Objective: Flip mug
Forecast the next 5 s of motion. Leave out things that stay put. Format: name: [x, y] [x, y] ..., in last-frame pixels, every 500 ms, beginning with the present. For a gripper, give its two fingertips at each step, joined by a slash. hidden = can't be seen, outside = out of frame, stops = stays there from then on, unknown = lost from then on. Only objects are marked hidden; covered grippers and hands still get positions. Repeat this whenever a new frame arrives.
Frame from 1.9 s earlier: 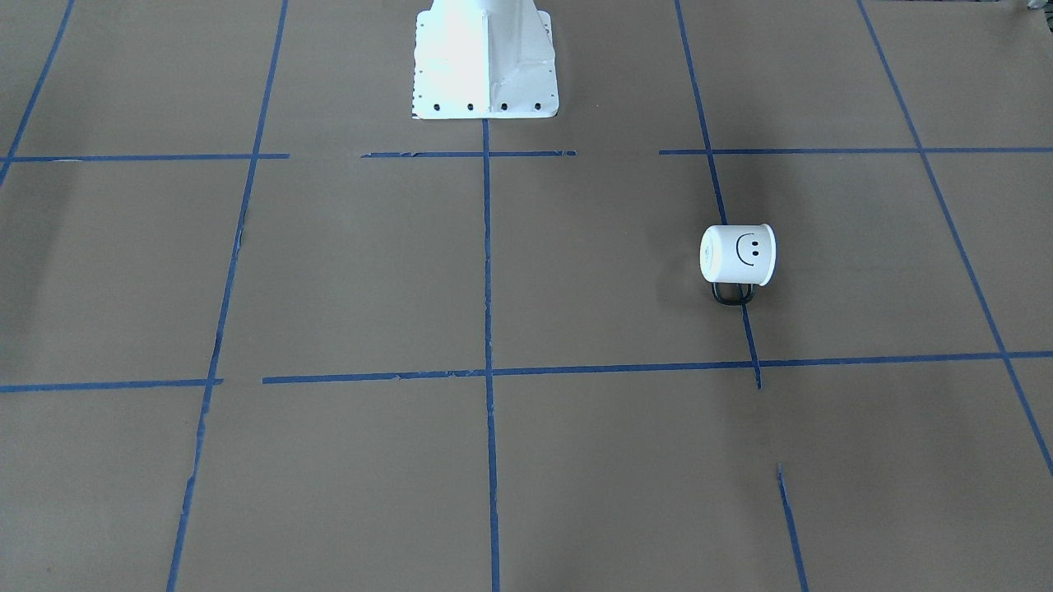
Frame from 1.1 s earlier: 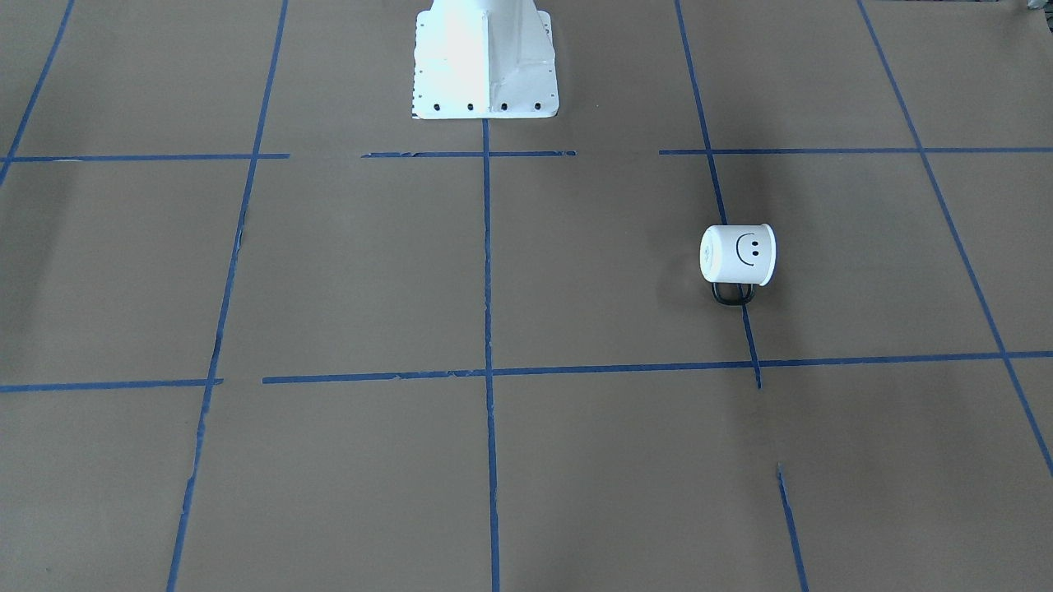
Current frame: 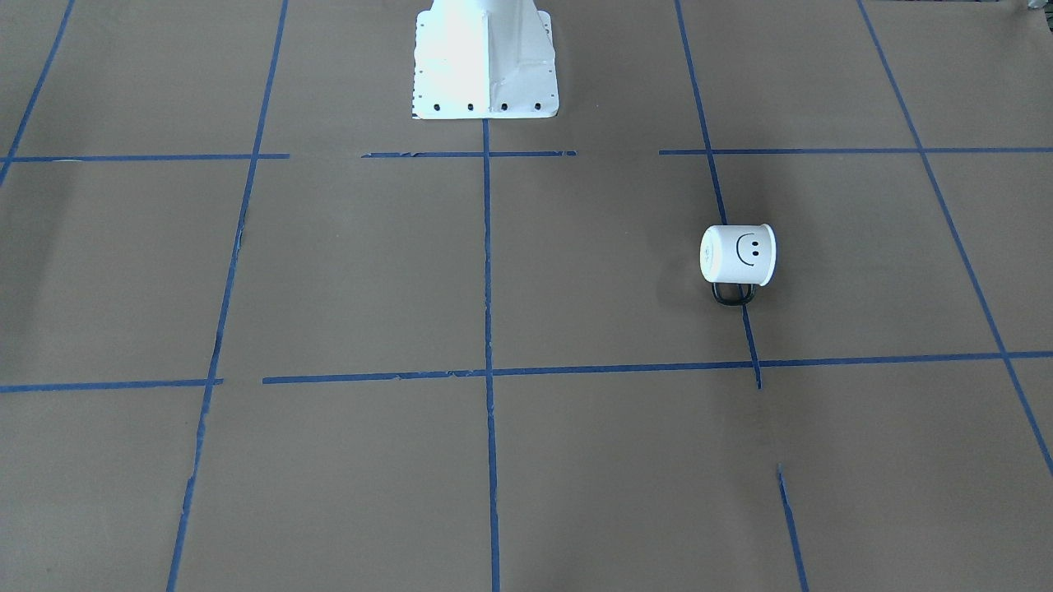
white smiley mug: [737, 257] [737, 257] [737, 257] [737, 257] [737, 257] [737, 257] [730, 253] [720, 250] [680, 254] [624, 263] [578, 262]
robot's left gripper: outside [1023, 290]/[959, 263] [897, 268]/[862, 236] [797, 260]/[772, 228] [768, 255]/[750, 227] [747, 259]/[731, 234] [726, 244]/[722, 237] [717, 234]/[716, 232] [686, 238]/[685, 237] [613, 256]/[610, 255] [530, 257]/[527, 258]

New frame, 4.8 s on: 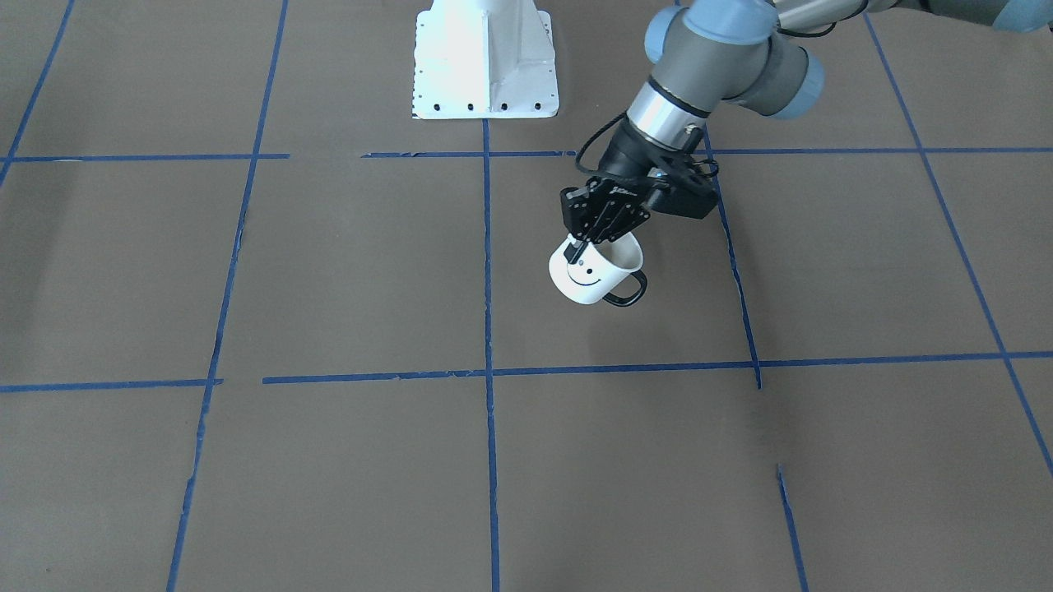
white smiley mug: [596, 268] [559, 255] [523, 241] [495, 232] stops
robot's left gripper: [568, 265]/[565, 264] [496, 252]/[493, 253] [478, 251]/[475, 252] [471, 248]/[468, 250] [471, 246]/[461, 250] [493, 230]/[444, 242] [595, 229]/[526, 230] [823, 269]/[744, 258] [1040, 247]/[967, 240] outside outside

